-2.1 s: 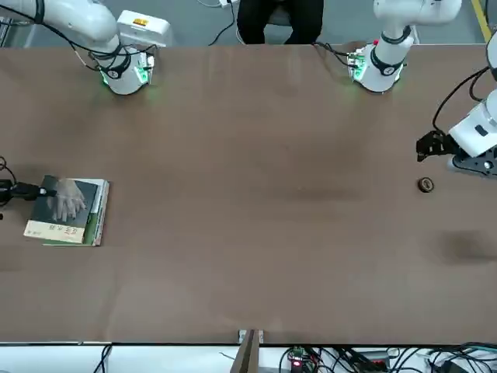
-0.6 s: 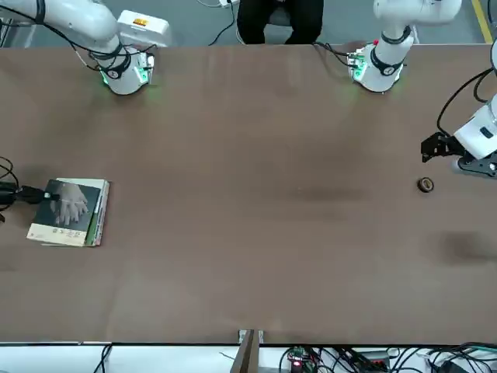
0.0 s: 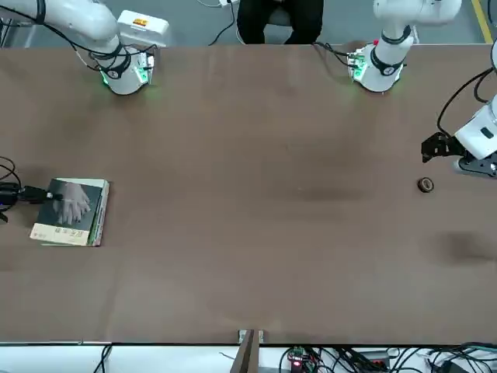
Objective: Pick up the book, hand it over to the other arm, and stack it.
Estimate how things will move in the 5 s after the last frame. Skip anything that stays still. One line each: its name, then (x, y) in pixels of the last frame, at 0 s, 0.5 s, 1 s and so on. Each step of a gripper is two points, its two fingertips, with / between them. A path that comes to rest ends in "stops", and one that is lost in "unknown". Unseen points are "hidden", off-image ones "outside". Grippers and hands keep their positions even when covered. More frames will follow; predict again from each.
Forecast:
left gripper: (63, 197)/(61, 199) (63, 197)/(61, 199) (65, 197)/(64, 200) (66, 197)/(64, 200) (65, 198)/(64, 201) (65, 199)/(63, 202) (64, 200)/(62, 203) (64, 201)/(62, 203) (56, 201)/(55, 203) (45, 200)/(44, 203) (36, 200)/(36, 204)

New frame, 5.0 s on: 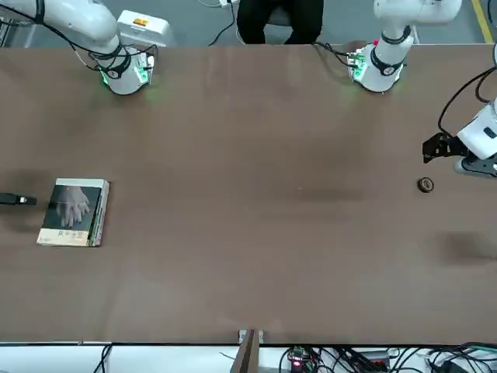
left gripper: (36, 200)/(36, 204) (35, 204)/(34, 207) (39, 212)/(38, 215) (50, 216)/(50, 219) (58, 213)/(57, 217) (63, 208)/(63, 212) (50, 195)/(49, 200) (28, 190)/(26, 195) (30, 194)/(29, 198) (33, 187)/(30, 191) (28, 177)/(26, 182)
right gripper: (425, 163)/(423, 159) (430, 164)/(429, 160) (443, 161)/(442, 157) (460, 150)/(458, 146) (465, 144)/(463, 139) (466, 142)/(464, 138) (463, 145)/(461, 141) (461, 149)/(459, 145) stops

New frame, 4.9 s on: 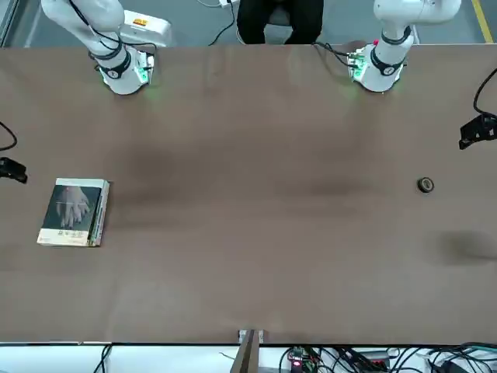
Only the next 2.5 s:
left gripper: (27, 179)/(25, 183) (33, 172)/(30, 176) (40, 161)/(38, 166) (32, 160)/(30, 166) stops

